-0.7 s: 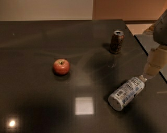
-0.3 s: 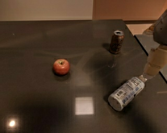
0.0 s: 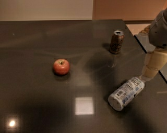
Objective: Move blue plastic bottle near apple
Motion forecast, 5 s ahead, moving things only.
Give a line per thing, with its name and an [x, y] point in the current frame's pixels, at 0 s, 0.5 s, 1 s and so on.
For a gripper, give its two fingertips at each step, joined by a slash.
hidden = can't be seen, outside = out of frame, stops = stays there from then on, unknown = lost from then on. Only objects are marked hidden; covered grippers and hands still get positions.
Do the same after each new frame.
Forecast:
blue plastic bottle: [127, 93] [127, 93] [127, 93] [127, 93] [127, 93] [127, 93] [124, 89] [121, 83] [113, 76] [103, 70] [94, 70]
robot gripper: [137, 35]/[143, 80] [128, 43]/[144, 87] [123, 50]/[147, 93] [120, 56]/[149, 98] [119, 62]/[151, 103] [123, 74]/[141, 97] [123, 75]/[136, 92] [122, 70]/[133, 86] [115, 65]/[125, 79] [105, 60]/[114, 72] [95, 59]/[105, 71]

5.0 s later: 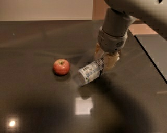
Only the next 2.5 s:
blue plastic bottle: [94, 70] [87, 70] [82, 71] [79, 72] [78, 72] [76, 70]
robot gripper: [95, 59]/[105, 71] [88, 59]/[98, 70] [83, 60]/[93, 70] [79, 62]/[90, 71] [77, 62]/[88, 71] [75, 61]/[86, 69]

